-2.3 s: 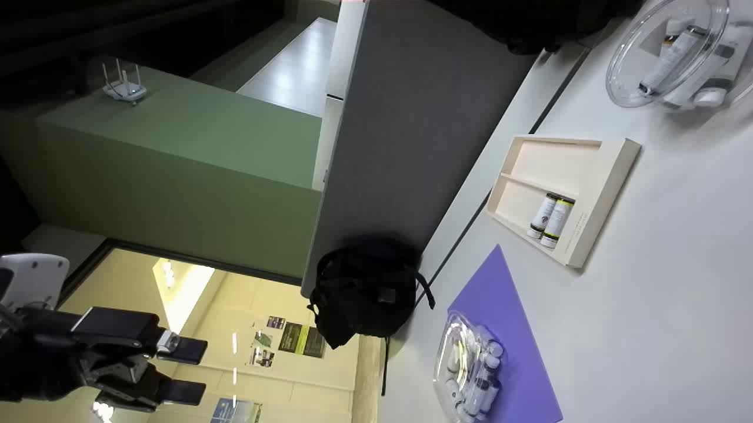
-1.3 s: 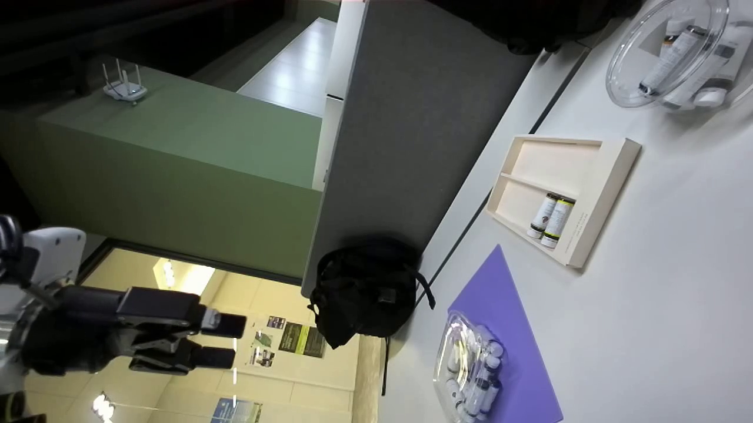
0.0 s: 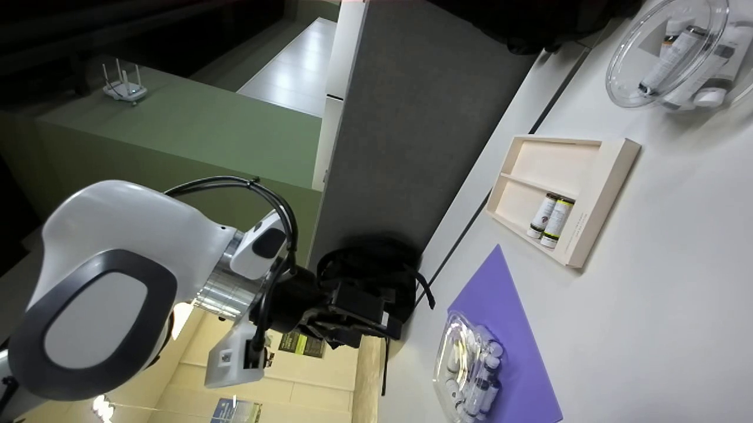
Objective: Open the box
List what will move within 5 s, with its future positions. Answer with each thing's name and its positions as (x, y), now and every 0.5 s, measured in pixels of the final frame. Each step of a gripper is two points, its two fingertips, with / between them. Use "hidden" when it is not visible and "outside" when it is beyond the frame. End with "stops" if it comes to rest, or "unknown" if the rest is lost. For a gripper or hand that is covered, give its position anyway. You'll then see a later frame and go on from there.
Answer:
gripper: (398, 329)/(361, 340) (403, 311)/(362, 315) (429, 315)/(387, 323) (456, 324)/(413, 331) (470, 320)/(426, 326) (493, 328)/(445, 332) (495, 337)/(445, 338) (486, 338)/(436, 341) (486, 338)/(434, 339) (488, 337)/(436, 338) (494, 341)/(442, 340)

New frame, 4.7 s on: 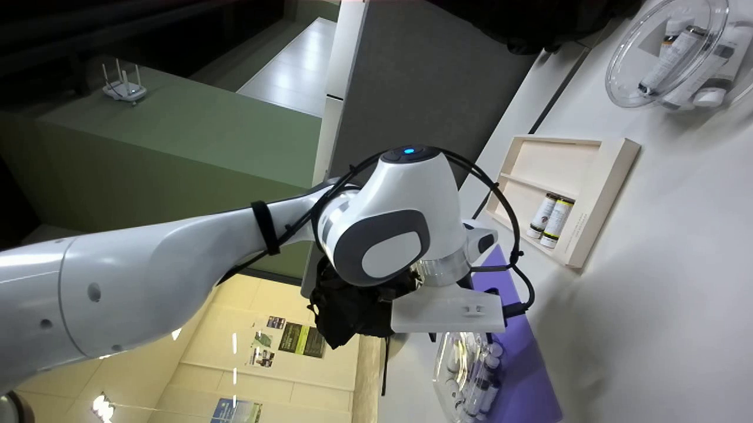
clear plastic box lid: (456, 367) (456, 367) (452, 366) (445, 363) (438, 360) (430, 357) (420, 351) (414, 345) (412, 339) (411, 336) (409, 331)
gripper: (490, 339)/(439, 339) (493, 339)/(442, 338) (479, 339)/(429, 338) (462, 338)/(412, 333) (451, 328)/(403, 321) (442, 320)/(397, 312) (432, 321)/(388, 310) (422, 320)/(379, 307) (412, 313)/(371, 302) (413, 305)/(372, 295) (423, 296)/(383, 286)

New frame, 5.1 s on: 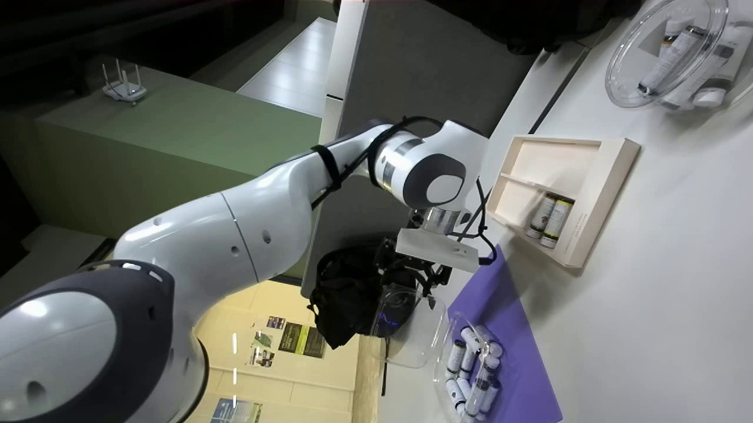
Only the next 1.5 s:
clear plastic box lid: (408, 329) (434, 331) (445, 334) (445, 334)
gripper: (424, 295)/(385, 285) (427, 296)/(390, 285) (419, 286)/(382, 284) (397, 287)/(364, 296)

